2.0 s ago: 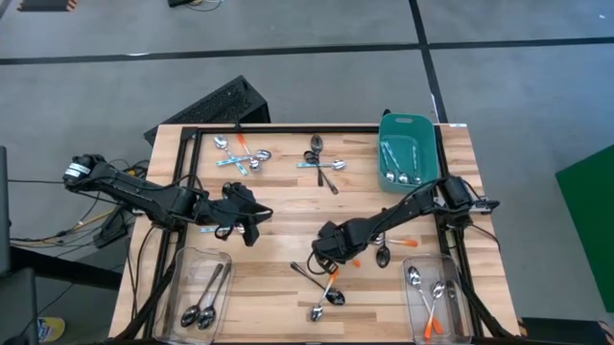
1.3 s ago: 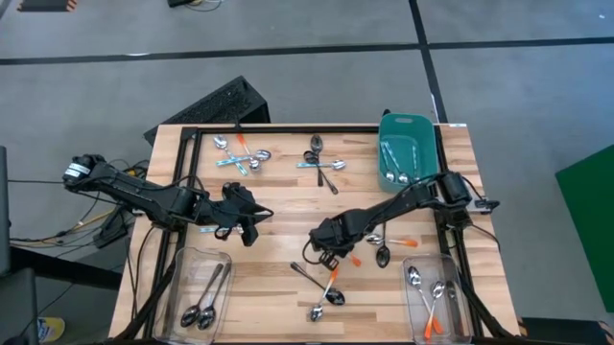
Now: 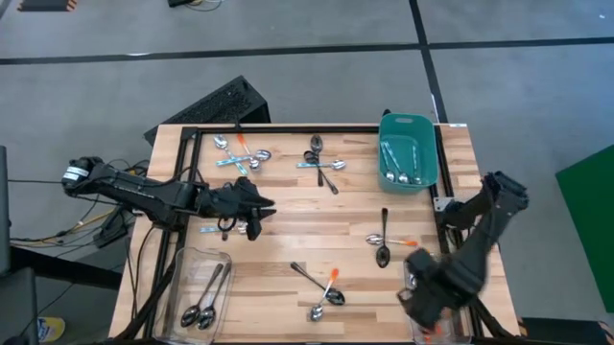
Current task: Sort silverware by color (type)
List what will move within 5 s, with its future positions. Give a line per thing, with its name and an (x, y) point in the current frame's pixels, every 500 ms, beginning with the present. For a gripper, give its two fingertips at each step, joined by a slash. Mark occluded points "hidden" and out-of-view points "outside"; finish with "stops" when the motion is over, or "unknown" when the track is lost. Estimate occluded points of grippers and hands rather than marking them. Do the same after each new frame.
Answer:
blue-handled spoon: (322, 165) (322, 165) (322, 165) (322, 165) (322, 165) (322, 165) (324, 164) (332, 162) (332, 163) (333, 164) (358, 162)
black spoon: (319, 170) (319, 170) (319, 170) (319, 170) (319, 170) (319, 170) (321, 170) (328, 173) (334, 173) (340, 173) (330, 180)
robot's left gripper: (274, 205)/(276, 210) (284, 211)/(284, 217) (285, 204)/(285, 210) (282, 198)/(285, 208) (244, 167)/(252, 172) (248, 167)/(257, 169) (264, 141)/(271, 143) (267, 134)/(274, 137) (268, 135)/(275, 138) (269, 140)/(276, 142) (269, 140)/(275, 143)
robot's right gripper: (429, 287)/(429, 286) (440, 300)/(444, 298) (399, 273)/(413, 266) (366, 229)/(373, 219) (329, 192)/(335, 184) (325, 168)/(332, 161) (333, 162)/(339, 156) (341, 170)/(347, 165) (335, 169)/(338, 167) (352, 165)/(352, 165) (385, 148)/(385, 148)

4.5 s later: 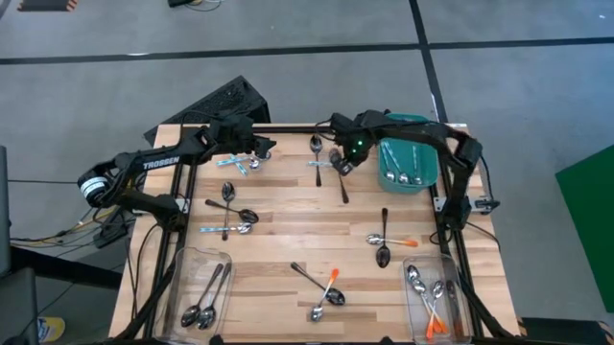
blue-handled spoon: (333, 164) (358, 162) (383, 161) (401, 163) (405, 169) stops
black spoon: (340, 173) (330, 180) (320, 187) (315, 192) (315, 192) (315, 192) (315, 192) (316, 190) (318, 187) (317, 181) (301, 163)
robot's left gripper: (269, 140)/(276, 142) (269, 140)/(275, 143) (268, 146)/(275, 148) (270, 147)/(276, 150) (285, 149)/(288, 156) (285, 148)/(287, 157) (273, 153)/(277, 163) (267, 158)/(273, 165) (265, 161)/(271, 168) (265, 160)/(271, 166) (268, 155)/(274, 162)
robot's right gripper: (352, 165)/(352, 165) (385, 148)/(385, 148) (419, 144)/(419, 144) (414, 164)/(420, 162) (349, 151)/(355, 148) (313, 179)/(317, 173) (309, 191)/(312, 185) (309, 193)/(310, 188) (313, 188)/(314, 187) (316, 191)/(316, 189) (297, 162)/(298, 162)

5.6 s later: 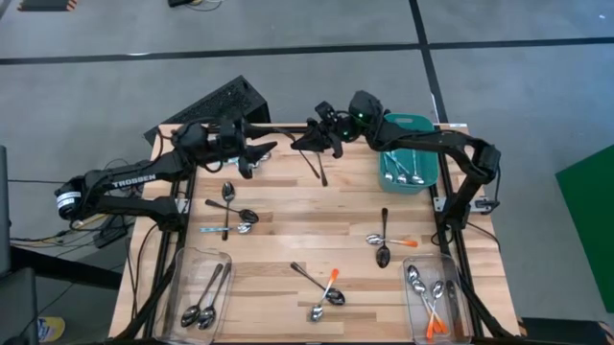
black spoon: (299, 151) (299, 155) (289, 163) (247, 203) (200, 264) (213, 286) stops
robot's left gripper: (274, 130)/(276, 141) (285, 132)/(285, 144) (286, 138)/(286, 139) (246, 172)/(246, 172) (208, 234)/(208, 234) (210, 273)/(213, 276) (214, 251)/(219, 255) (227, 212)/(232, 213) (229, 205)/(235, 208) (229, 195)/(235, 197) (228, 187)/(234, 190)
robot's right gripper: (293, 147)/(292, 147) (292, 153)/(292, 152) (292, 155)/(291, 153) (296, 137)/(295, 136) (298, 142)/(300, 141) (301, 154)/(303, 153) (318, 154)/(323, 151) (323, 162)/(328, 159) (316, 159)/(321, 157) (316, 153)/(322, 152) (318, 140)/(325, 139)

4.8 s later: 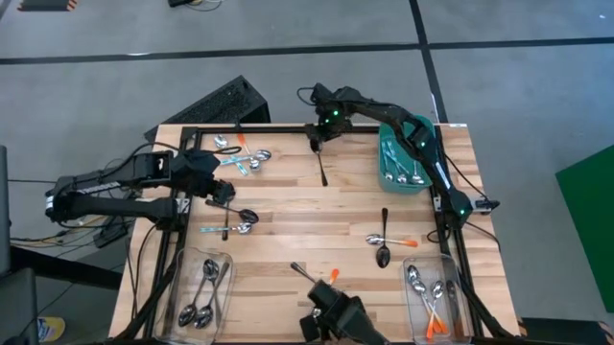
black spoon: (319, 158) (319, 157) (319, 156) (325, 150) (328, 148) (329, 148) (329, 148) (330, 148) (331, 148) (326, 155) (319, 165)
black spoon: (320, 286) (321, 289) (314, 292) stops
robot's left gripper: (229, 190)/(235, 193) (230, 181)/(236, 184) (231, 180)/(237, 182) (236, 175)/(242, 177) (275, 157)/(280, 160) (299, 151)/(303, 155) (312, 151)/(317, 155) (308, 151)/(313, 155) (310, 154)/(314, 157) (311, 155)/(312, 155) (299, 156)/(299, 156)
robot's right gripper: (319, 143)/(324, 142) (317, 143)/(324, 142) (315, 147)/(319, 145) (315, 149)/(315, 149) (333, 149)/(333, 149) (350, 154)/(350, 153) (352, 160)/(354, 159) (348, 163)/(356, 161) (348, 168)/(356, 166) (347, 171)/(355, 169) (336, 162)/(342, 157)

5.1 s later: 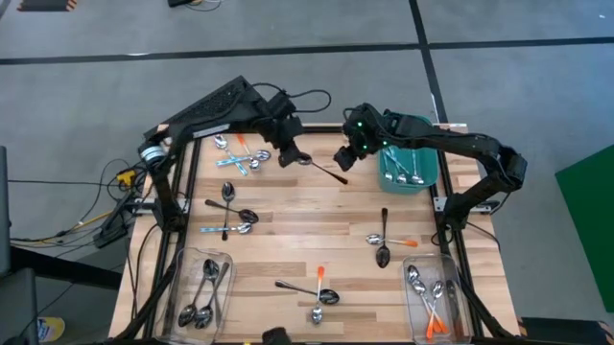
black spoon: (319, 167) (313, 159) (311, 164) (309, 168) (307, 171) (308, 161) (307, 160) (309, 154) (307, 146) (302, 136) (293, 134)
robot's left gripper: (299, 155)/(299, 155) (291, 146)/(291, 146) (288, 154)/(288, 154) (288, 158)/(288, 158) (289, 154)/(289, 154) (293, 146)/(293, 146) (292, 142)/(292, 142) (294, 138)/(294, 138) (285, 125)/(287, 129) (279, 110)/(285, 122) (299, 121)/(300, 128)
robot's right gripper: (333, 160)/(339, 155) (320, 171)/(323, 164) (321, 170)/(321, 170) (318, 172)/(319, 170) (314, 174)/(315, 164) (313, 169)/(314, 159) (311, 164)/(313, 156) (313, 165)/(314, 160) (311, 151)/(311, 151) (301, 130)/(301, 130) (297, 135)/(297, 134)

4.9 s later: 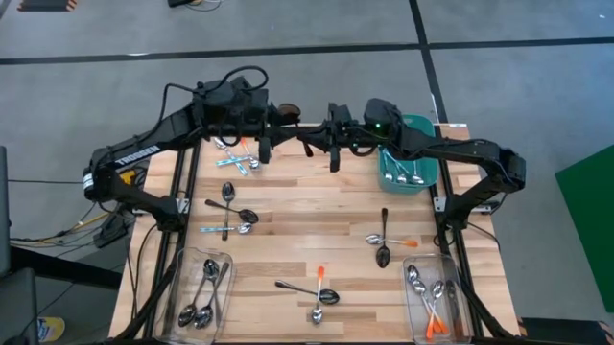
black spoon: (297, 127) (276, 162) (255, 196) (234, 230) (215, 277) (217, 297) (219, 302) stops
black spoon: (227, 208) (227, 208) (227, 208) (227, 208) (227, 208) (227, 208) (227, 208) (227, 208) (228, 208) (231, 209) (241, 210)
robot's left gripper: (299, 120)/(300, 130) (301, 129)/(301, 129) (264, 165)/(264, 165) (238, 222)/(238, 222) (213, 269)/(213, 269) (205, 289)/(208, 290) (235, 245)/(240, 248) (236, 195)/(238, 202) (231, 203)/(230, 210) (236, 205)/(236, 212) (246, 209)/(245, 212)
robot's right gripper: (298, 135)/(298, 135) (296, 140)/(296, 138) (303, 141)/(306, 136) (301, 153)/(303, 147) (303, 169)/(304, 163) (304, 167)/(306, 161) (304, 168)/(305, 161) (302, 174)/(304, 166) (303, 160)/(305, 153) (304, 154)/(307, 146) (305, 161)/(308, 154)

